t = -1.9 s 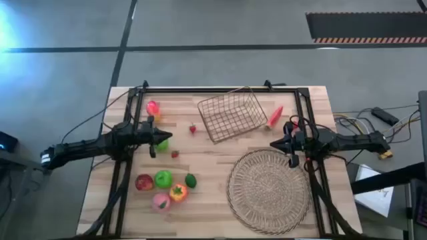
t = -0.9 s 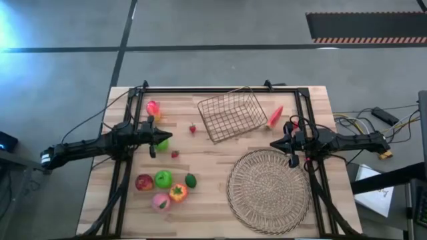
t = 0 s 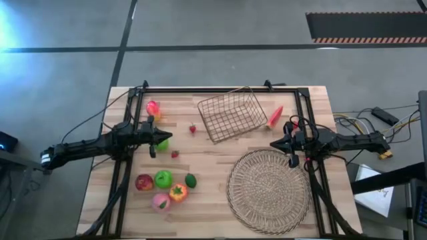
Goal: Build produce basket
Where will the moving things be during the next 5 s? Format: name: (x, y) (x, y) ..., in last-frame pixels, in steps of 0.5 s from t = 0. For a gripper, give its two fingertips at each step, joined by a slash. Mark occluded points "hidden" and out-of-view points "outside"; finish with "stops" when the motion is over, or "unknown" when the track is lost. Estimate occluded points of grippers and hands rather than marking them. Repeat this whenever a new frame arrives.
robot's right gripper: (269, 146)/(269, 146) (269, 146)/(269, 146) (269, 145)/(269, 145) (271, 139)/(271, 139) (272, 138)/(272, 138) (272, 137)/(272, 137) (272, 132)/(272, 132) (273, 120)/(273, 120) (271, 121)/(271, 121) (271, 121)/(271, 121) (267, 120)/(267, 120)

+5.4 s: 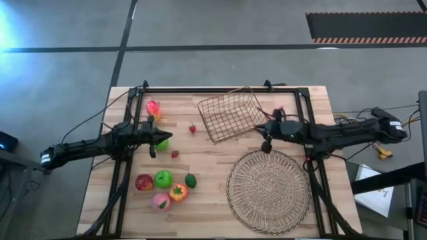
wire basket: (232, 115) (232, 115) (231, 113) (238, 113) (252, 136) (268, 165) (271, 174) stops
robot's right gripper: (252, 127)/(252, 126) (242, 137)/(241, 129) (238, 130)/(237, 128) (239, 130)/(239, 130) (252, 177)/(252, 176) (266, 196)/(266, 195) (267, 202)/(267, 201) (272, 208)/(272, 201) (259, 167)/(260, 160) (265, 124)/(264, 118) (277, 122)/(273, 113)

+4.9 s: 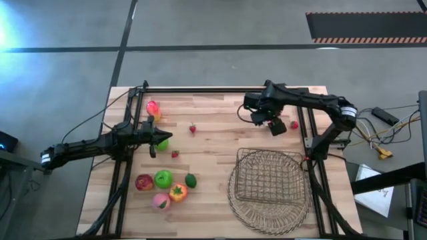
watermelon slice: (274, 117) (275, 118) (277, 118) (278, 125) (275, 144) (272, 162) (273, 171) (278, 173) stops
robot's right gripper: (273, 122)/(269, 114) (274, 123)/(269, 115) (276, 123)/(274, 120) (271, 115)/(270, 112) (264, 125)/(265, 122) (263, 172)/(265, 168) (267, 170)/(269, 167) (272, 171)/(275, 169) (272, 173)/(277, 170) (272, 172)/(278, 167) (275, 168)/(281, 162)

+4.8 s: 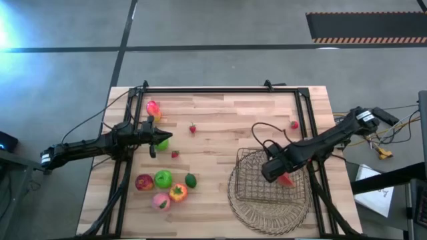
green apple: (159, 142) (159, 142) (159, 142) (159, 142) (159, 142) (159, 142) (159, 142) (159, 142) (160, 141) (164, 138) (164, 135)
robot's left gripper: (173, 136)/(173, 136) (173, 136)/(173, 136) (173, 136)/(173, 136) (173, 136)/(173, 136) (173, 136)/(173, 136) (173, 134)/(173, 134) (170, 128)/(170, 128) (159, 134)/(159, 135) (155, 140)/(161, 145) (157, 136)/(163, 142) (156, 132)/(162, 137)
robot's right gripper: (275, 170)/(282, 165) (269, 144)/(275, 137) (249, 125)/(253, 119) (218, 128)/(220, 122) (204, 138)/(205, 133) (214, 137)/(214, 133) (215, 138)/(215, 135) stops

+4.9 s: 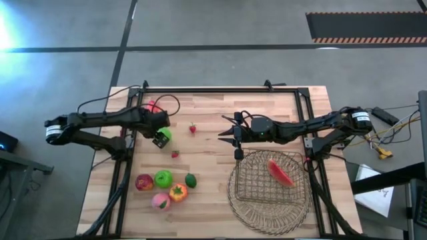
green apple: (163, 135) (171, 134) (177, 132) (175, 129) (177, 128) (173, 129) (173, 129) (173, 129) (185, 128) (202, 132) (212, 138)
robot's left gripper: (153, 132)/(159, 138) (165, 131)/(171, 137) (173, 129)/(179, 134) (177, 130)/(182, 136) (170, 122)/(175, 128) (163, 122)/(173, 130) (168, 124)/(179, 131) (170, 126)/(180, 134) (180, 120)/(185, 131) (206, 128)/(207, 140) (215, 137)/(213, 143)
robot's right gripper: (218, 138)/(218, 135) (218, 138)/(218, 136) (218, 138)/(218, 136) (218, 138)/(218, 136) (219, 138)/(219, 136) (219, 138)/(219, 136) (219, 139)/(219, 137) (219, 139)/(219, 137) (233, 135)/(233, 132) (238, 138)/(238, 136) (225, 140)/(225, 135)

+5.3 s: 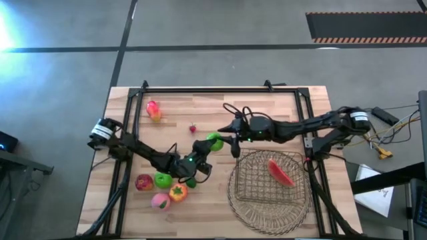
watermelon slice: (280, 173) (280, 173) (280, 173) (280, 173) (280, 173) (280, 173) (280, 174) (279, 178) (278, 181) stops
green apple: (215, 141) (214, 142) (214, 142) (217, 142) (224, 138) (237, 147) (249, 166) (246, 171) (245, 173) stops
robot's left gripper: (215, 139)/(214, 145) (215, 140)/(213, 145) (216, 139)/(214, 145) (216, 141)/(214, 150) (211, 139)/(211, 150) (200, 138)/(207, 151) stops
robot's right gripper: (216, 136)/(217, 130) (215, 139)/(215, 136) (215, 137)/(215, 137) (218, 135)/(218, 135) (221, 132)/(221, 132) (244, 151)/(244, 151) (248, 165)/(248, 165) (245, 168)/(245, 168) (244, 169)/(244, 169) (245, 173)/(245, 173) (241, 175)/(241, 175)

